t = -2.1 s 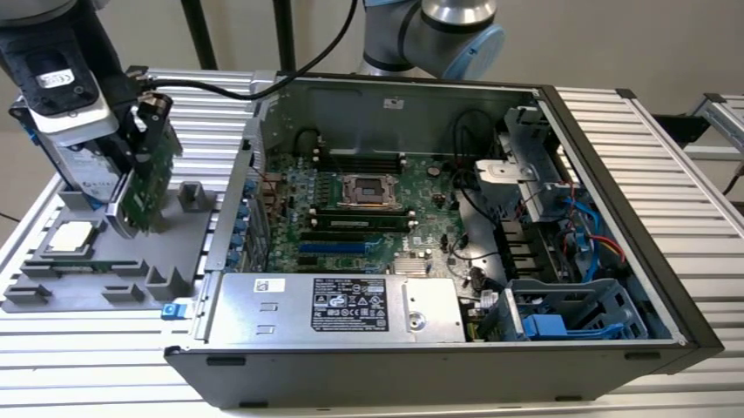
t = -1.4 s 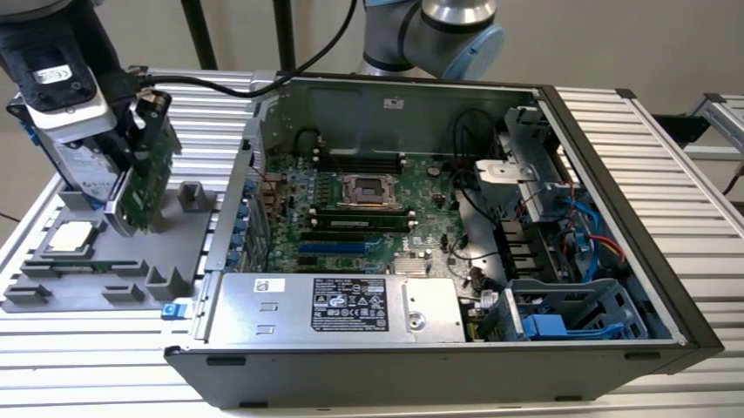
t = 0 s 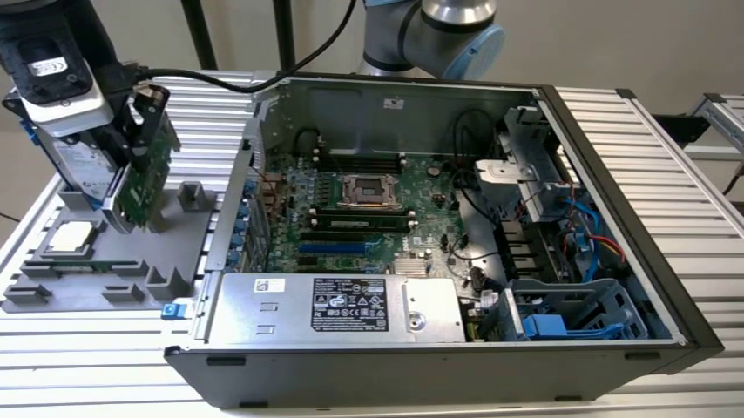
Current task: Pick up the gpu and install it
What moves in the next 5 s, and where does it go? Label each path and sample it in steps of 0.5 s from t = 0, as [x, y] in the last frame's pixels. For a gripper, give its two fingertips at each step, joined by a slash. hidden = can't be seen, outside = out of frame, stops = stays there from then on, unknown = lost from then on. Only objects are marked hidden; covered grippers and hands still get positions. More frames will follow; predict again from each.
green graphics card: [141, 175] [139, 173] [137, 171] [136, 168] [135, 166] [134, 164] [133, 161] [131, 159] [130, 157] stops
gripper: [132, 168]/[132, 168] [131, 166]/[131, 166] [129, 163]/[129, 163] [128, 161]/[128, 161] [127, 158]/[127, 158] [125, 155]/[125, 155] [124, 152]/[124, 152] [122, 149]/[122, 149] [121, 147]/[121, 147] stops

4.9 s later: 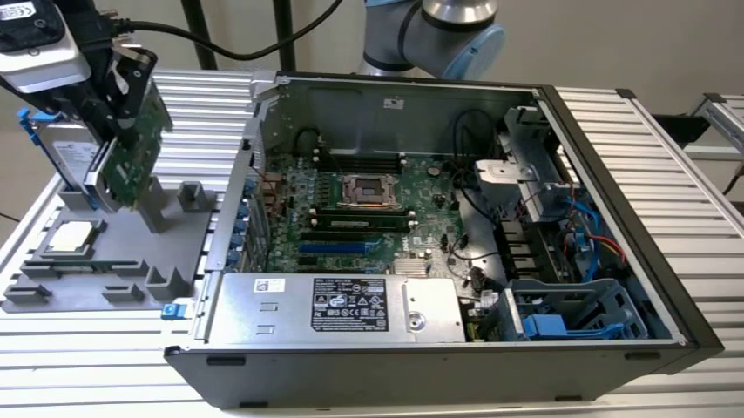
green graphics card: [129, 152] [127, 150] [126, 147] [124, 144] [124, 142] [122, 139] [121, 137] [120, 135] [119, 134] stops
gripper: [119, 143]/[119, 143] [118, 141]/[118, 141] [117, 139]/[117, 139] [115, 136]/[115, 136] [114, 133]/[114, 133] [112, 130]/[112, 130] [112, 128]/[112, 128] [111, 127]/[111, 127] stops

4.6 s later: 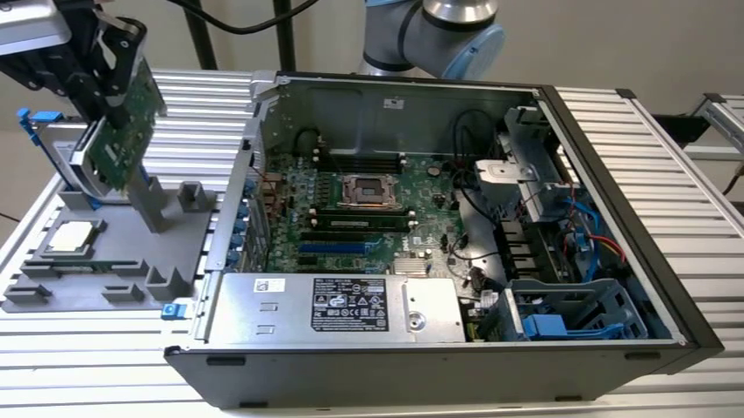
green graphics card: [117, 131] [117, 130] [116, 129] [115, 127] [114, 125] [113, 123] [111, 120] [110, 117] [109, 115] stops
gripper: [109, 123]/[109, 123] [108, 122]/[108, 122] [107, 120]/[107, 120] [107, 119]/[107, 119] [106, 117]/[106, 117] [104, 114]/[104, 114] [103, 112]/[103, 112] [102, 109]/[102, 109] [100, 106]/[100, 106] [98, 102]/[98, 102] [97, 99]/[97, 99]

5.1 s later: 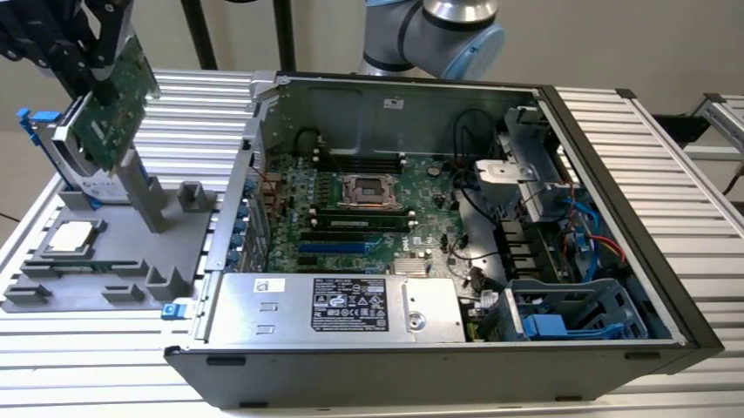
gripper: [96, 99]/[96, 99] [95, 96]/[95, 96] [93, 92]/[93, 92] [92, 90]/[92, 90] stops

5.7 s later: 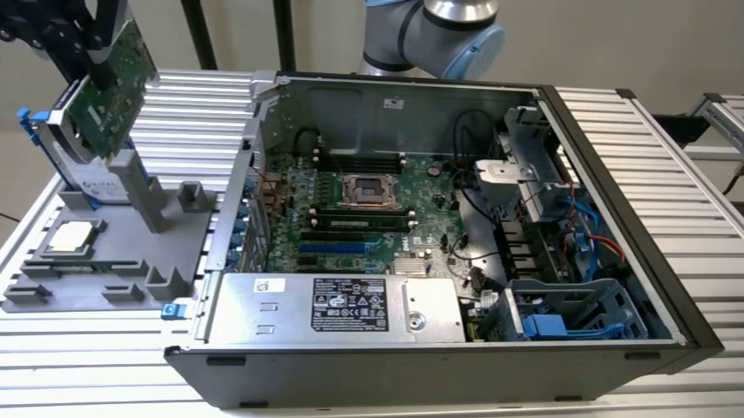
gripper: [94, 84]/[94, 84] [96, 84]/[96, 84] [97, 84]/[97, 84] [99, 84]/[99, 84] [100, 84]/[100, 84] [102, 84]/[102, 84] [103, 84]/[103, 84] [104, 84]/[104, 84] stops

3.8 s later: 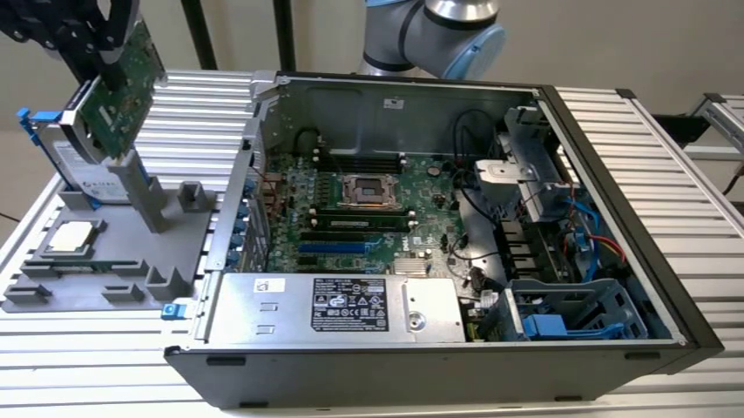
green graphics card: [113, 94] [115, 94] [117, 94] [119, 94] [120, 94] [122, 94] [123, 95] [125, 95] [128, 95] stops
gripper: [105, 84]/[105, 84] [107, 84]/[107, 84] [109, 84]/[109, 84] [111, 84]/[111, 84] [113, 84]/[113, 84] [115, 85]/[115, 85] [116, 85]/[116, 85] [118, 85]/[118, 85] [119, 85]/[119, 85] stops

